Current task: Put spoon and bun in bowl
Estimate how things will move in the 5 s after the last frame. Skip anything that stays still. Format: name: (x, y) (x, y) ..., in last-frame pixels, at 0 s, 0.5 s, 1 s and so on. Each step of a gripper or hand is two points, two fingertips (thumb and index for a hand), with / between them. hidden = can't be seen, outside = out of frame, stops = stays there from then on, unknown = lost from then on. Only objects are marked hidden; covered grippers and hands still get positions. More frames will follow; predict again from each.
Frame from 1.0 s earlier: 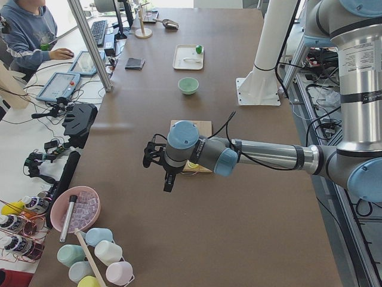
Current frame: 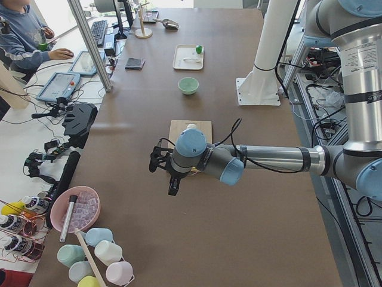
white spoon: (192, 60) (192, 60) (192, 60) (192, 60) (192, 60) (192, 60) (192, 60) (190, 63) (188, 67) (185, 71) (185, 75)
white bun: (192, 129) hidden hidden hidden (192, 129) (192, 129) (192, 129) (192, 129) (192, 129) (192, 129) (191, 115)
left gripper: (172, 195)/(174, 193) (170, 186)/(172, 184) (167, 176)/(169, 173) (166, 159)/(168, 156) (164, 141)/(166, 139) (164, 134)/(166, 132) (166, 131)/(167, 129) (171, 131)/(173, 129) (179, 133)/(180, 129) (187, 134)/(188, 130) (187, 120)/(188, 116)
right gripper: outside outside (178, 15)/(180, 14) (184, 32)/(185, 31) (189, 50)/(191, 48) (191, 57)/(192, 55) (190, 60)/(191, 58) (188, 64)/(188, 61) (184, 67)/(185, 65) (180, 71)/(181, 69) (177, 63)/(180, 61)
hand on the right: (45, 30)/(44, 27) (62, 22)/(62, 20) (90, 22)/(94, 20) (91, 22)/(94, 20) (91, 22)/(95, 21) (93, 23)/(98, 22) (95, 26)/(102, 23) stops

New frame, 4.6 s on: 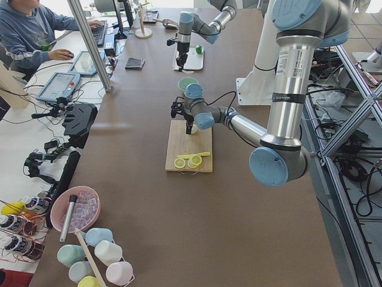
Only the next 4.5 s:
white spoon: (185, 71) (185, 75) (184, 80) (184, 83) stops
white bun: (192, 129) (190, 113) (189, 98) (188, 85) (186, 87) stops
left gripper: (188, 134)/(189, 130) (187, 117)/(188, 114) (187, 100)/(188, 97) (186, 87)/(187, 84) (184, 90)/(185, 87) (170, 118)/(173, 117) (152, 156)/(156, 157) (148, 176)/(153, 178) (150, 189)/(155, 191) (152, 202)/(157, 204)
right gripper: (180, 72)/(181, 70) (177, 61)/(180, 60) (174, 51)/(178, 49) (172, 42)/(177, 40) (173, 35)/(178, 34) (177, 26)/(180, 25) (181, 16)/(182, 15) outside outside outside
hand on the right: (96, 27)/(103, 25) (96, 27)/(103, 24) (96, 27)/(103, 24) (94, 28)/(101, 25) (84, 32)/(88, 33) (82, 33)/(87, 34) (83, 32)/(91, 32) stops

